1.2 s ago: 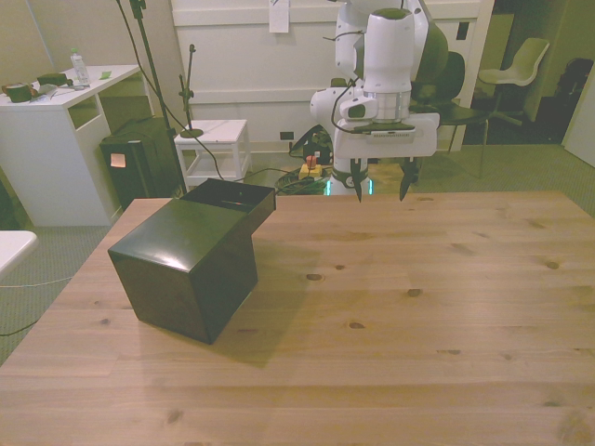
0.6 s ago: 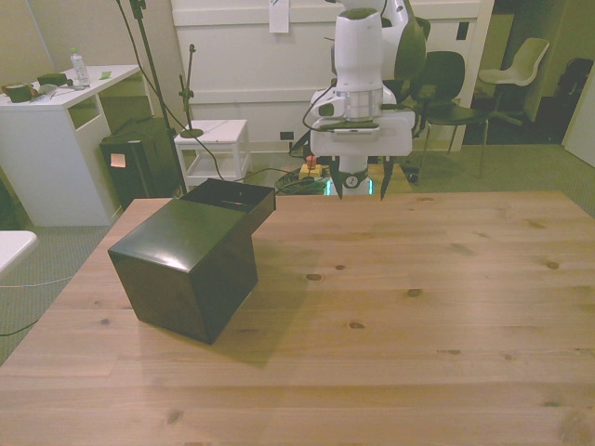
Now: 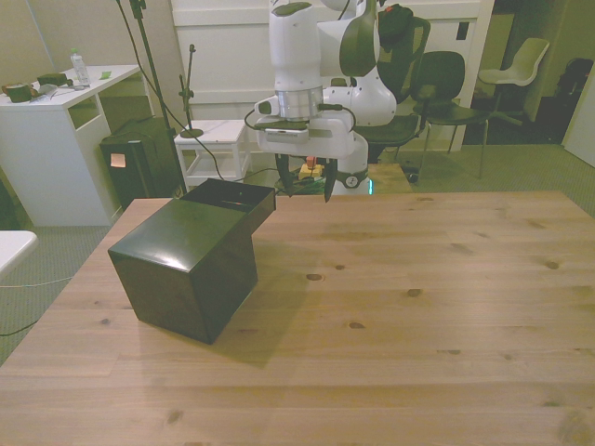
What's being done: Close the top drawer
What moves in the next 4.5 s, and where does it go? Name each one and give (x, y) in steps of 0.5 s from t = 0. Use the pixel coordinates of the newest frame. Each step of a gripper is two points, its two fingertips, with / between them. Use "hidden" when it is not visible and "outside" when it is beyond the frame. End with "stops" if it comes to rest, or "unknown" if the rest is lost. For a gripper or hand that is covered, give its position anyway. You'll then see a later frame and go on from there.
black top drawer: (220, 213) (220, 213) (220, 213) (220, 213) (221, 213) (216, 217) (208, 222) (197, 230) (186, 240) (185, 241)
gripper: (292, 194)/(325, 199) (275, 192)/(306, 199) (274, 193)/(300, 198) (271, 193)/(284, 197) (268, 198)/(268, 198) (256, 196)/(256, 196) (244, 198)/(244, 198) (233, 205)/(233, 205) (222, 211)/(222, 211) (224, 213)/(224, 213)

